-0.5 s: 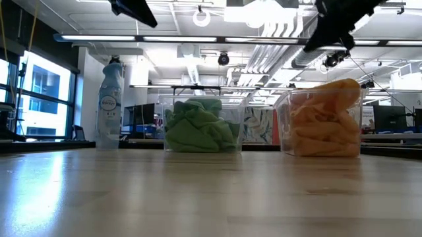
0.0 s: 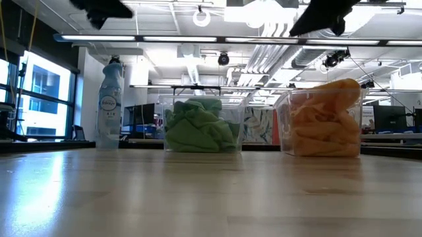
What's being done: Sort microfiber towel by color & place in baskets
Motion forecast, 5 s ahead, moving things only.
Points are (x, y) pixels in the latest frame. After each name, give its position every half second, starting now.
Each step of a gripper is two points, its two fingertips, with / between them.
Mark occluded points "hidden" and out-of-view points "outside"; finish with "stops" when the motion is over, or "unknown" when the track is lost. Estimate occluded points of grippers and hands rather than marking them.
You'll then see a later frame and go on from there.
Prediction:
robot's left gripper: (139, 1)/(139, 1) (107, 22)/(107, 22) (105, 30)/(105, 30) (108, 44)/(108, 44) stops
robot's right gripper: (290, 32)/(290, 32) (287, 49)/(287, 49) (282, 46)/(282, 46) (282, 46)/(282, 46) (286, 51)/(286, 51) (305, 84)/(305, 84) (318, 78)/(318, 78) (332, 68)/(332, 68) (334, 50)/(334, 50) (335, 55)/(335, 55) (335, 55)/(335, 55)

